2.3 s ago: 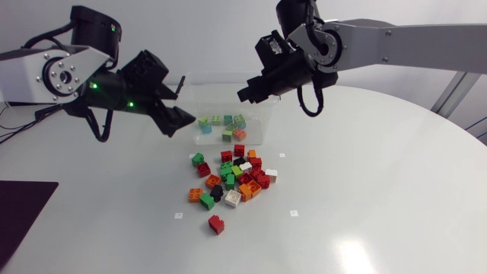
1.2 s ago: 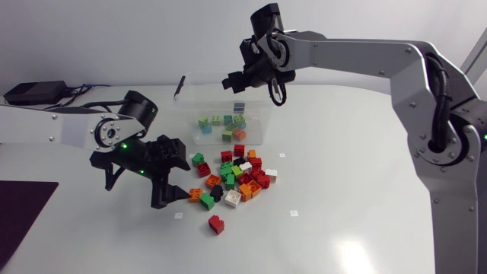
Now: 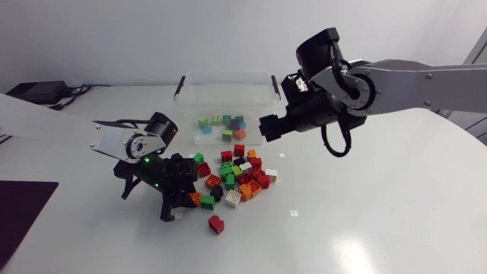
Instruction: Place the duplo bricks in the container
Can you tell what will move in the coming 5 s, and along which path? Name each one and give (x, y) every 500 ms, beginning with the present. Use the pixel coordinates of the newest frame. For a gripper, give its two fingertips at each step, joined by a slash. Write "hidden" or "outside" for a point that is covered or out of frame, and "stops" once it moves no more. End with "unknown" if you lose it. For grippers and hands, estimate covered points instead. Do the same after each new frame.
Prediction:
orange duplo brick: (195, 199) (187, 168) (189, 122) (197, 91) (203, 81) (205, 99) (207, 117) (207, 131) stops
white duplo brick: (271, 176) (271, 176) (271, 176) (274, 175) (279, 173) (282, 165) (284, 157) (286, 143) (274, 106) hidden hidden
robot's left gripper: (196, 199)/(195, 209) (185, 172)/(185, 182) (190, 122)/(194, 132) (196, 90)/(201, 99) (203, 80)/(209, 88) (206, 79)/(212, 86) (203, 84)/(210, 91) (190, 74)/(208, 92) (172, 88)/(191, 111) (175, 121)/(189, 145) (184, 140)/(197, 161)
robot's right gripper: (262, 136)/(290, 127) (268, 165)/(295, 158) (261, 172)/(286, 166) (265, 176)/(289, 171) (272, 180)/(294, 176) (275, 179)/(289, 176) (280, 176)/(290, 174) (281, 151)/(292, 150) (264, 115)/(275, 114) (245, 92)/(257, 90) (235, 86)/(245, 84)

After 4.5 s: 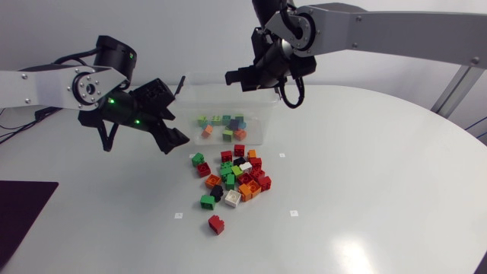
white duplo brick: hidden hidden (241, 125) (246, 127) (251, 130) (255, 132) stops
green duplo brick: (198, 160) hidden hidden hidden hidden (192, 162) (181, 140) (175, 119) (180, 93) (186, 77) hidden
red duplo brick: (256, 164) (256, 164) (256, 164) (256, 164) (256, 164) (256, 164) (256, 164) (259, 165) (263, 166) (270, 156) (276, 123)
robot's left gripper: (175, 121)/(189, 145) (184, 140)/(197, 161) (192, 148)/(209, 165) (192, 150)/(206, 164) (196, 157)/(202, 162) (192, 165)/(196, 169) (182, 146)/(187, 151) (174, 121)/(180, 125) (178, 94)/(185, 98) (192, 81)/(198, 85) (196, 81)/(213, 88)
robot's right gripper: (245, 92)/(257, 90) (235, 86)/(245, 84) (226, 87)/(251, 84) (242, 98)/(273, 93) (257, 142)/(287, 135) (251, 162)/(278, 155) (246, 164)/(271, 158) (252, 168)/(275, 163) (258, 168)/(271, 166) (270, 164)/(280, 162) (273, 134)/(284, 132)

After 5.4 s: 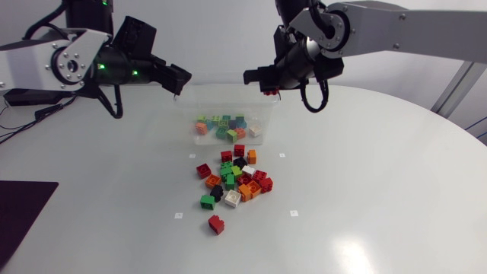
red duplo brick: (271, 90) (251, 81) (241, 86) (232, 127) stops
red duplo brick: (203, 171) (203, 171) (203, 171) (203, 171) (203, 171) (202, 168) (192, 159) (181, 143) (177, 133) (175, 112) (174, 104)
robot's left gripper: (167, 68)/(194, 81) (169, 115)/(188, 137) (185, 154)/(197, 176) (193, 164)/(204, 186) (200, 160)/(209, 179) (205, 168)/(208, 176) (191, 162)/(195, 169) (181, 140)/(185, 148) (179, 134)/(183, 142) (177, 109)/(183, 116) (175, 106)/(181, 113)
robot's right gripper: (264, 93)/(276, 92) (245, 83)/(256, 82) (236, 88)/(247, 86) (234, 85)/(260, 83) (254, 113)/(284, 108) (263, 158)/(291, 148) (259, 186)/(284, 175) (262, 195)/(286, 183) (266, 188)/(290, 177) (259, 187)/(283, 176) (266, 185)/(281, 179)

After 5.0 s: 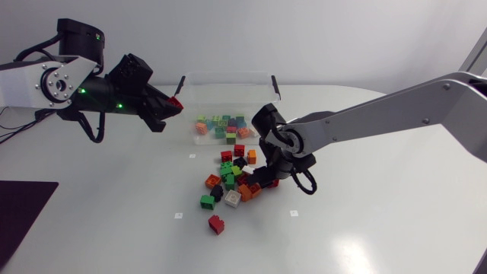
red duplo brick: (174, 104) (177, 68) (193, 71) (200, 110) (218, 139) stops
red duplo brick: (272, 182) (282, 174) (276, 144) (265, 107) (250, 88) (237, 84) (242, 124) (248, 127) stops
robot's left gripper: (175, 106)/(181, 113) (177, 71)/(184, 78) (193, 73)/(200, 78) (194, 74)/(211, 81) (173, 67)/(196, 78) (168, 113)/(186, 129) (180, 145)/(194, 166) (186, 172)/(203, 194) (192, 192)/(215, 209) (196, 197)/(218, 211) (203, 198)/(214, 204)
robot's right gripper: (266, 185)/(281, 179) (276, 177)/(286, 173) (270, 146)/(281, 143) (259, 109)/(270, 106) (243, 88)/(254, 87) (232, 84)/(242, 83) (222, 87)/(243, 84) (230, 81)/(257, 76) (261, 78)/(292, 74) (281, 101)/(314, 96) (286, 133)/(318, 126)

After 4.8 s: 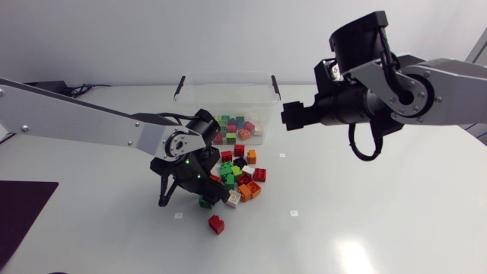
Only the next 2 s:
green duplo brick: (205, 202) (198, 204) (196, 202) (195, 201) hidden
robot's left gripper: (201, 196)/(216, 205) (197, 199)/(207, 205) (185, 197)/(205, 209) (186, 185)/(200, 204) (190, 190)/(198, 211)
robot's right gripper: (286, 121)/(319, 115) (283, 138)/(315, 130) (281, 143)/(314, 134) (282, 152)/(314, 140) (279, 160)/(310, 145)

